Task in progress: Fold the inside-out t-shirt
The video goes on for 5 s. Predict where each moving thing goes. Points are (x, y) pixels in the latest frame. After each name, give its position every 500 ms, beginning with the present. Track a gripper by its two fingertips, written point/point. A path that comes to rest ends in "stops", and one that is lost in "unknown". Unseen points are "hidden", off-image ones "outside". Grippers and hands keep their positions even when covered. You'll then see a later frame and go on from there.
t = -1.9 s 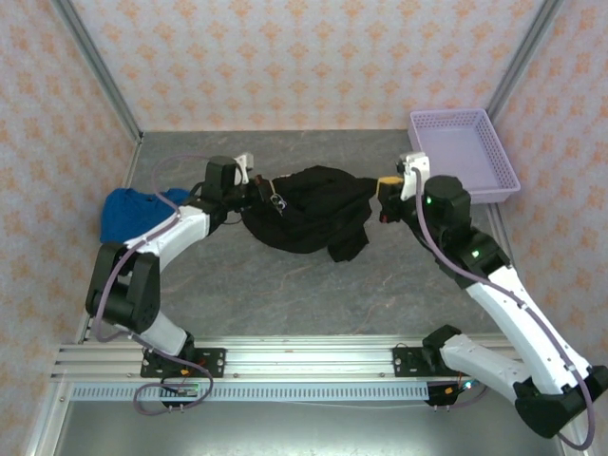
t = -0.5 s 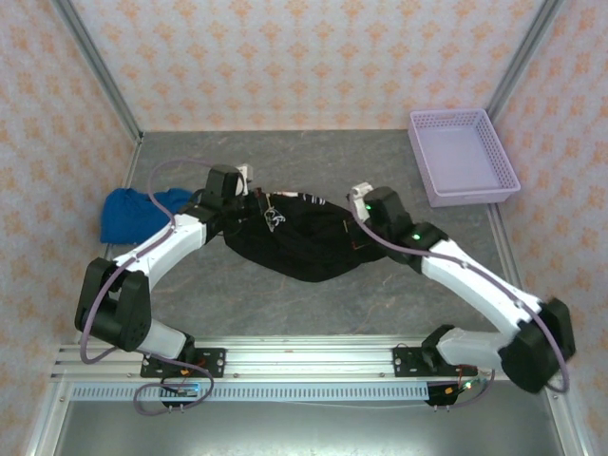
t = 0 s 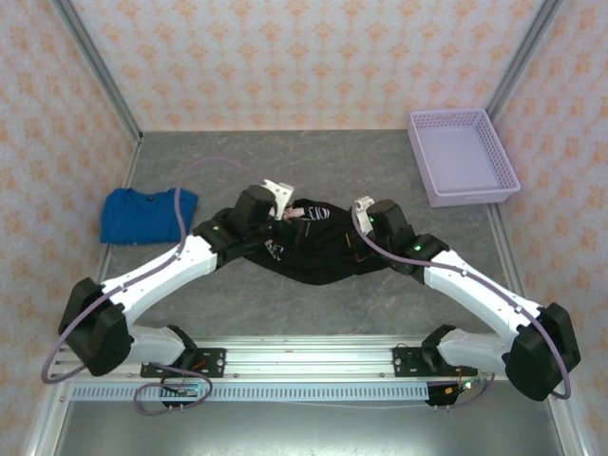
black floral t-shirt: (306, 239) (306, 239) (305, 230) (298, 217) (291, 223) (293, 224) (298, 226) (300, 228) (297, 228) (290, 229) (288, 226)
robot's left gripper: (283, 215)/(303, 224) (304, 218)/(320, 230) (298, 192)/(298, 192) (262, 121)/(262, 121) (292, 157)/(292, 157) (294, 160)/(294, 160) (277, 189)/(297, 193) (308, 219)/(329, 229) (321, 207)/(321, 207) (306, 183)/(306, 183) (298, 177)/(299, 177)
robot's right gripper: (352, 234)/(352, 234) (353, 233)/(353, 233) (360, 227)/(360, 227) (392, 200)/(392, 200) (337, 227)/(353, 220) (322, 182)/(327, 181) (349, 143)/(349, 143) (342, 157)/(342, 156) (343, 133)/(362, 133) (329, 249)/(349, 245) (345, 243)/(345, 243)

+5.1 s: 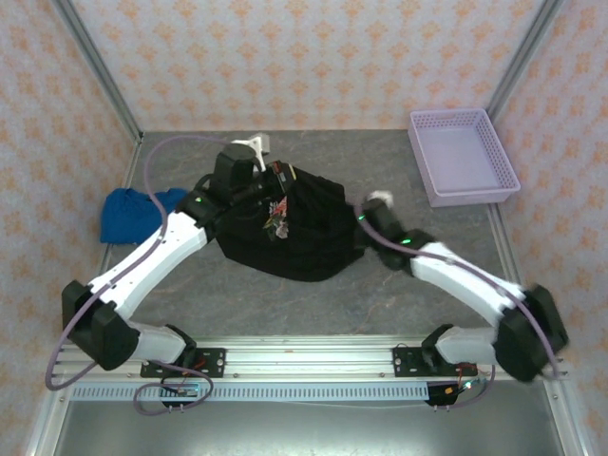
black floral t-shirt: (288, 225) (351, 253) (373, 262) (368, 257) (348, 257) (335, 257) (338, 259) (349, 263) stops
robot's left gripper: (292, 171)/(292, 171) (281, 165)/(281, 165) (280, 221)/(280, 221) (274, 209)/(274, 209) (246, 183)/(246, 183) (251, 190)/(251, 190) (249, 194)/(249, 194) (257, 224)/(257, 224) (260, 229)/(260, 229) (258, 227)/(258, 227) (240, 232)/(257, 231)
robot's right gripper: (364, 225)/(365, 225) (402, 171)/(421, 173) (332, 248)/(350, 243) (355, 232)/(355, 232) (384, 190)/(390, 189) (303, 240)/(323, 229) (338, 213)/(338, 213) (374, 249)/(382, 248) (301, 264)/(320, 246) (309, 252)/(309, 252) (312, 216)/(312, 216)

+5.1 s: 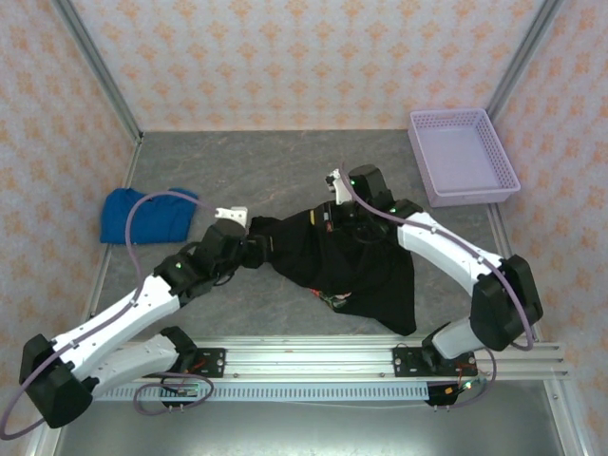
robot's left gripper: (247, 239)/(266, 240) (287, 244)/(306, 252) (312, 229)/(312, 229) (313, 239)/(313, 239) (280, 230)/(280, 230) (262, 234)/(279, 238) (294, 252)/(307, 257) (300, 256)/(313, 263) (304, 244)/(304, 244) (301, 245)/(301, 245) (298, 243)/(298, 243)
robot's right gripper: (312, 217)/(312, 217) (313, 219)/(313, 219) (349, 215)/(358, 215) (330, 250)/(352, 241) (324, 247)/(324, 247) (318, 243)/(318, 243) (320, 239)/(321, 239) (321, 238)/(321, 238) (342, 231)/(352, 228) (330, 251)/(343, 243) (313, 249)/(321, 246)

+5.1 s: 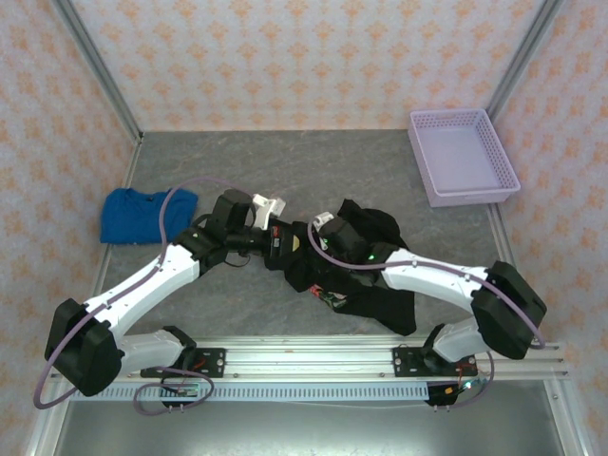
robot's left gripper: (298, 243)/(298, 243) (291, 241)/(291, 241) (270, 224)/(270, 224) (262, 221)/(268, 222) (268, 233)/(290, 239) (292, 235)/(293, 235) (267, 235)/(280, 238) (290, 225)/(303, 229) (297, 229)/(297, 229) (307, 246)/(307, 246) (304, 245)/(304, 245)
robot's right gripper: (310, 251)/(320, 246) (308, 241)/(308, 241) (318, 223)/(318, 223) (314, 227)/(314, 227) (305, 221)/(305, 221) (316, 208)/(316, 208) (314, 206)/(314, 206) (313, 204)/(313, 204) (320, 208)/(320, 208) (316, 207)/(319, 209) (324, 221)/(334, 223)

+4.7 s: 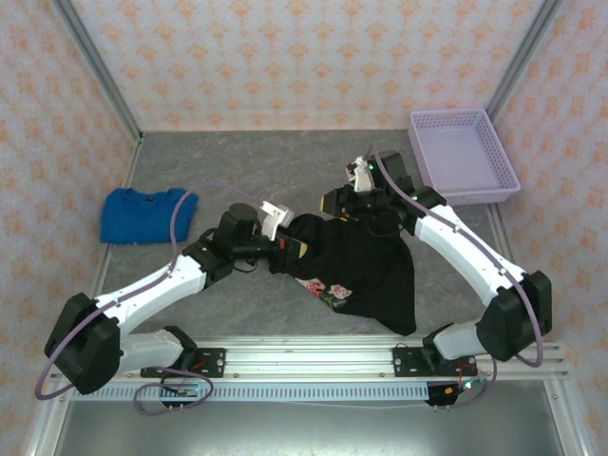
robot's left gripper: (305, 247)/(305, 247) (303, 245)/(303, 245) (301, 244)/(301, 244) (282, 243)/(287, 245) (280, 234)/(297, 244) (308, 232)/(309, 232) (308, 228)/(308, 228) (308, 229)/(308, 229) (307, 231)/(307, 231) (295, 226)/(295, 226) (297, 228)/(297, 228)
robot's right gripper: (321, 207)/(329, 210) (317, 234)/(328, 235) (313, 241)/(325, 241) (327, 220)/(327, 220) (322, 229)/(322, 229) (337, 229)/(337, 229) (346, 234)/(356, 231) (323, 246)/(331, 241) (320, 230)/(320, 230) (324, 226)/(324, 226) (302, 238)/(311, 235)

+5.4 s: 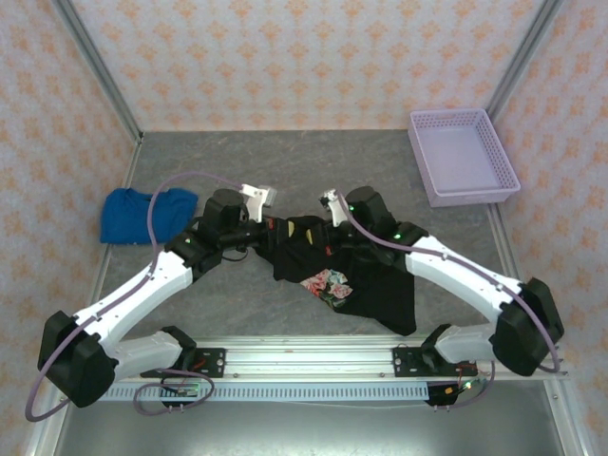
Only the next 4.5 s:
robot's left gripper: (292, 226)/(292, 226) (278, 220)/(288, 221) (278, 223)/(296, 230) (305, 235)/(305, 235) (299, 231)/(299, 231) (295, 237)/(295, 237) (285, 236)/(285, 236) (285, 243)/(285, 243) (283, 242)/(283, 242) (277, 244)/(278, 244)
robot's right gripper: (309, 233)/(309, 233) (306, 224)/(306, 224) (311, 238)/(311, 238) (321, 249)/(321, 249) (332, 277)/(342, 272) (320, 254)/(331, 250) (340, 283)/(340, 283) (318, 257)/(331, 254) (314, 261)/(315, 261) (310, 244)/(310, 244)

